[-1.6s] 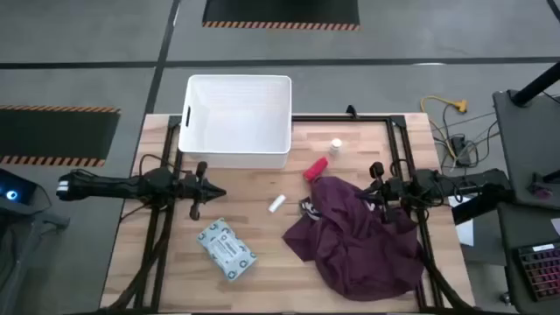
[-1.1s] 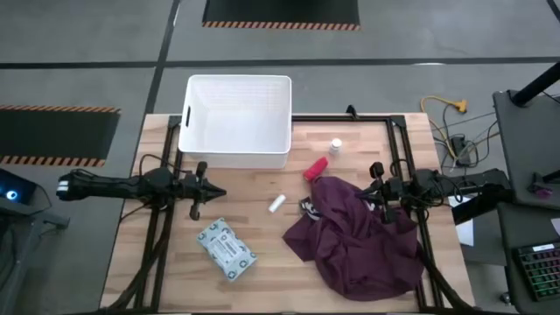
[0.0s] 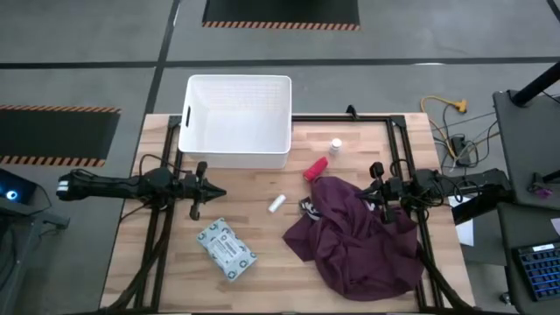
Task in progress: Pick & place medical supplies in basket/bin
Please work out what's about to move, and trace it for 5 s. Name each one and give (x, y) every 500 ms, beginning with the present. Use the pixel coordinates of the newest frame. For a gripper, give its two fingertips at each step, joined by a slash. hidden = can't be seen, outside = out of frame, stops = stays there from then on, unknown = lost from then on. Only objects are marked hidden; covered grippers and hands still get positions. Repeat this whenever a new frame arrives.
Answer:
small white bottle: (335, 146) (335, 146) (335, 146) (335, 146) (335, 146) (335, 146) (333, 147) (336, 157) (344, 163) (347, 163) (351, 164)
robot's right gripper: (355, 195)/(355, 195) (355, 194)/(355, 194) (360, 158)/(362, 155) (351, 145)/(362, 136) (330, 140)/(342, 134) (321, 130)/(336, 125) (319, 144)/(336, 138) (321, 142)/(338, 137) (335, 150)/(353, 153) (336, 163)/(353, 169) (337, 160)/(354, 163)

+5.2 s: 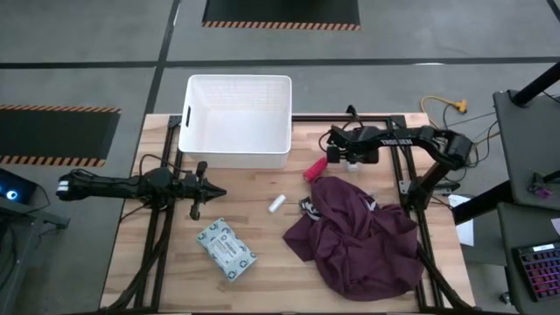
small white bottle: (352, 164) (351, 164) (345, 144) (312, 111) (280, 86) (263, 101) (255, 127) (254, 136) hidden hidden hidden
robot's right gripper: (338, 159)/(356, 160) (343, 161)/(354, 160) (333, 141)/(341, 141) (309, 86)/(317, 82) (276, 88)/(282, 83) (258, 99)/(263, 93) (251, 134)/(253, 126) (254, 142)/(256, 134) (253, 140)/(256, 129) (276, 139)/(275, 126) (311, 154)/(312, 136)

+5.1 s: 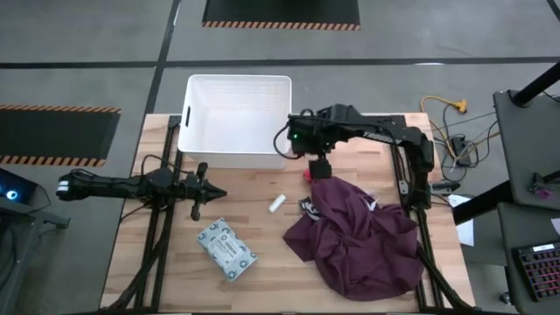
red bandage roll: (315, 169) (316, 169) (316, 170) (317, 170) (315, 169) (291, 184) (264, 136) (267, 122) (270, 109) (271, 102) (271, 123)
robot's right gripper: (313, 164)/(312, 147) (322, 180)/(318, 167) (316, 178)/(312, 165) (318, 178)/(313, 167) (312, 171)/(310, 166) (293, 187)/(290, 183) (266, 141)/(264, 134) (268, 94)/(271, 88) (267, 91)/(270, 86) (270, 105)/(272, 101) (268, 107)/(273, 98)

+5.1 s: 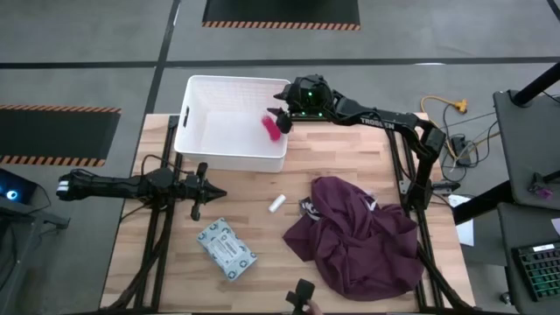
red bandage roll: (271, 128) (257, 133) (253, 140) (248, 147) (245, 151) stops
white gauze roll: (277, 203) (277, 203) hidden hidden hidden hidden hidden (244, 190) (240, 164) (244, 132) (250, 126)
robot's right gripper: (268, 108)/(274, 97) (255, 124)/(256, 105) (272, 188)/(264, 172) (279, 209)/(269, 196) (279, 215)/(271, 203) (279, 209)/(274, 200) (280, 206)/(277, 202) (260, 197)/(258, 194) (237, 169)/(235, 165) (248, 131)/(249, 126) (252, 132)/(257, 121)

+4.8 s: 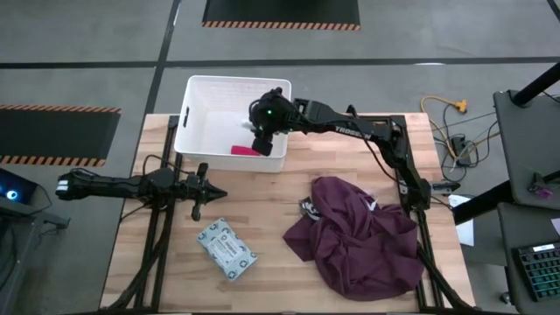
robot's left gripper: (226, 195)/(226, 195) (227, 192)/(227, 192) (227, 189)/(227, 189) (227, 189)/(227, 189) (227, 188)/(227, 188) (226, 181)/(226, 181) (225, 174)/(226, 184) (226, 177)/(224, 188) (232, 187)/(233, 198) (224, 209)/(229, 219) (208, 225)/(216, 231)
robot's right gripper: (252, 130)/(255, 122) (253, 142)/(254, 128) (271, 140)/(272, 128) (338, 138)/(339, 130) (353, 157)/(353, 152) (350, 162)/(350, 161) stops

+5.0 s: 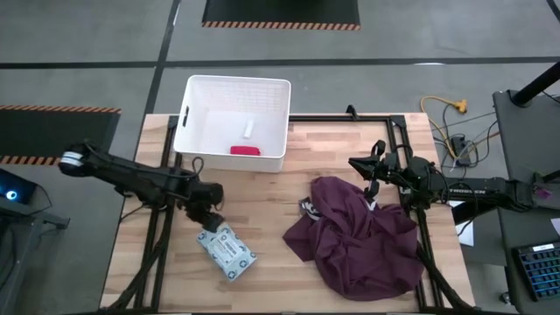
light blue patterned packet: (227, 249) (227, 249) (229, 251) (232, 254) (232, 257) (234, 265) (235, 272) stops
robot's left gripper: (208, 225)/(216, 231) (203, 225)/(211, 231) (209, 232)/(214, 238) (215, 236)/(219, 241) (215, 239)/(219, 245) (216, 248)/(217, 250) (218, 248)/(218, 248) (229, 241)/(229, 241) (239, 239)/(236, 243) (238, 255)/(228, 268) (233, 257)/(221, 270)

